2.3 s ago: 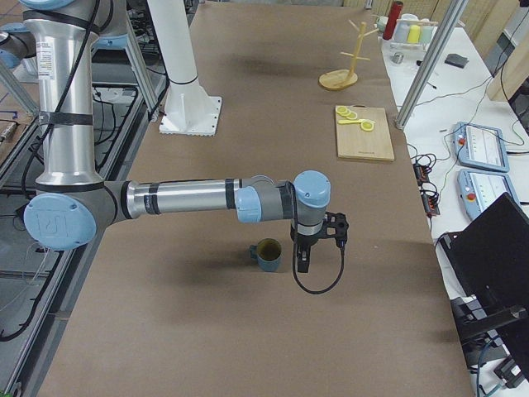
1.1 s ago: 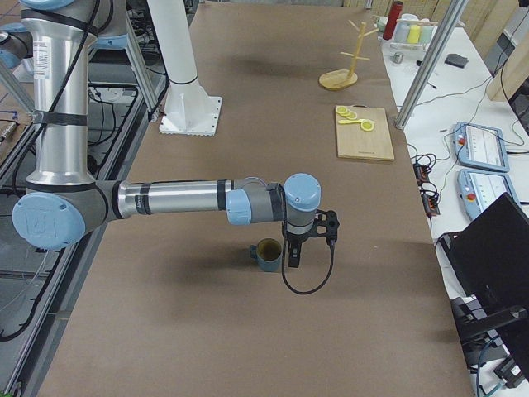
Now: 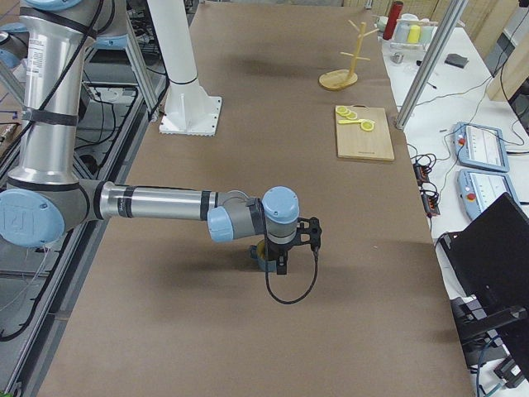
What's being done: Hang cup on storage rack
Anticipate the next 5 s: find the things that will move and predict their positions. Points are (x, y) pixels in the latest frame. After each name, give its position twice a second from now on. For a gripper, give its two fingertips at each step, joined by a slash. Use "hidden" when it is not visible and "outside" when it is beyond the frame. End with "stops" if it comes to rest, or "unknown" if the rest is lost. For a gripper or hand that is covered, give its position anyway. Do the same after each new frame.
dark blue cup with yellow inside: (267, 255) (267, 255) (267, 255) (267, 255) (270, 252) (273, 240) (278, 183) (283, 127) (279, 115) (274, 109) (272, 110)
robot's right gripper: (282, 240)/(282, 268) (274, 243)/(275, 267) (268, 251)/(269, 273) (268, 257)/(269, 274) (272, 263)/(272, 264) (280, 246)/(280, 247) (292, 184)/(292, 185) (286, 129)/(286, 130) (276, 112)/(276, 112) (273, 112)/(273, 113) (268, 114)/(268, 114)

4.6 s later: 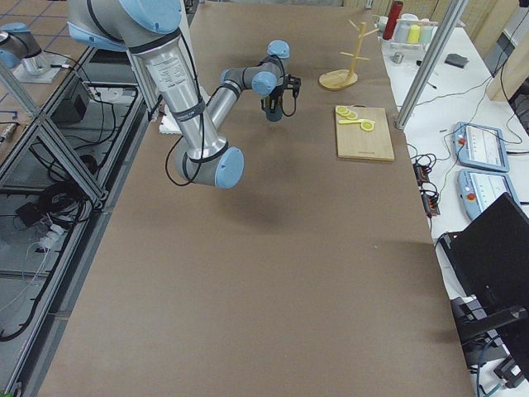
robot's left gripper: outside outside outside outside outside outside outside (325, 5)/(314, 9) (320, 22)/(308, 24) (306, 45)/(293, 45) (290, 67)/(276, 68)
robot's right gripper: (272, 112)/(272, 113) (268, 114)/(268, 115) (268, 116)/(267, 117) (270, 105)/(269, 113) (282, 93)/(278, 109) (285, 95)/(282, 112) (289, 101)/(284, 118) (294, 117)/(289, 134) (296, 132)/(293, 150) (298, 151)/(296, 169) (304, 175)/(305, 195)

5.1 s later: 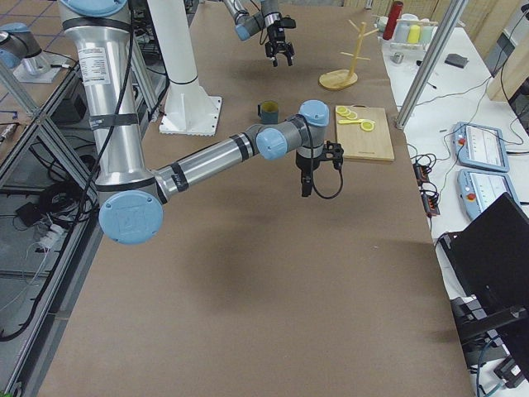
robot's left gripper: (286, 71)/(272, 72) (276, 80)/(263, 83) (265, 88)/(252, 92) (262, 95)/(249, 99) (263, 101)/(249, 105) (265, 100)/(251, 105) (267, 100)/(254, 105) (267, 102)/(255, 107) (265, 105)/(258, 107) stops
robot's right gripper: (305, 180)/(306, 200) (306, 182)/(308, 203) (307, 182)/(310, 203) (308, 184)/(310, 205) (308, 185)/(310, 206) (308, 184)/(310, 206) (308, 184)/(310, 206) (308, 188)/(310, 209) (311, 193)/(313, 215) stops

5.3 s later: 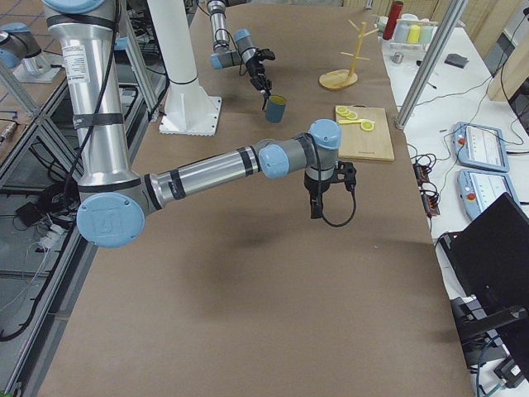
dark blue cup with yellow inside: (275, 108) (288, 95) (301, 81) (317, 63) (330, 51) (340, 44) (348, 39) (355, 36) stops
robot's left gripper: (269, 100)/(266, 100) (290, 85)/(288, 84) (300, 68)/(299, 67) (314, 51)/(315, 49) (325, 41)/(326, 38) (333, 36)/(336, 33) (343, 29)/(347, 26) (348, 28)/(351, 24) stops
robot's right gripper: (312, 194)/(314, 217) (311, 194)/(314, 217) (312, 193)/(314, 215) (313, 191)/(315, 214) (314, 190)/(316, 213) (315, 188)/(318, 211) (316, 185)/(319, 208) stops

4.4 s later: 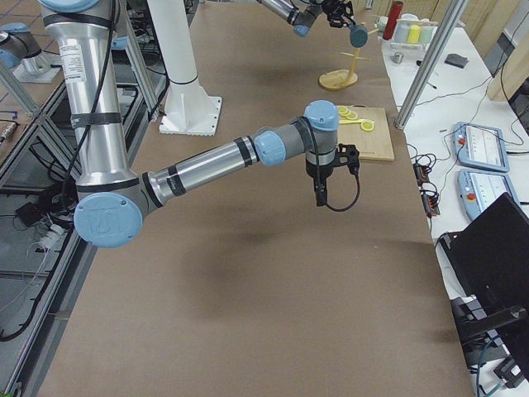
robot's left gripper: (351, 29)/(354, 25) (352, 30)/(355, 26) (352, 31)/(355, 28) (351, 32)/(354, 29) (349, 33)/(354, 29) (348, 33)/(354, 27) (340, 30)/(349, 21) (335, 28)/(343, 18) (331, 28)/(336, 17) (328, 27)/(329, 18) (327, 25)/(326, 21)

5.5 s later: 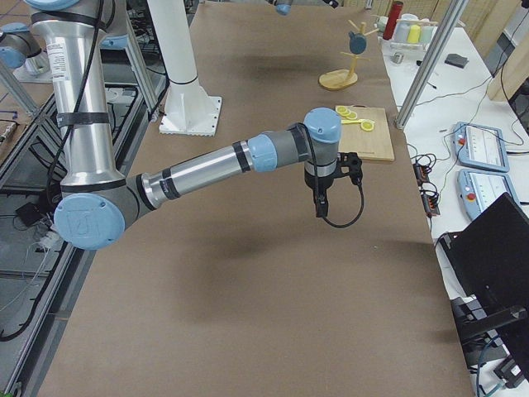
robot's left gripper: (337, 6)/(335, 8) outside outside outside outside/(304, 1) outside/(300, 3) outside/(297, 3) outside/(296, 3) outside/(297, 2) stops
robot's right gripper: (315, 189)/(320, 214) (314, 195)/(319, 221) (313, 198)/(317, 223) (309, 206)/(315, 232) (306, 218)/(311, 245) (303, 238)/(309, 267) (299, 254)/(305, 284) (298, 259)/(304, 289) (299, 263)/(306, 293) stops

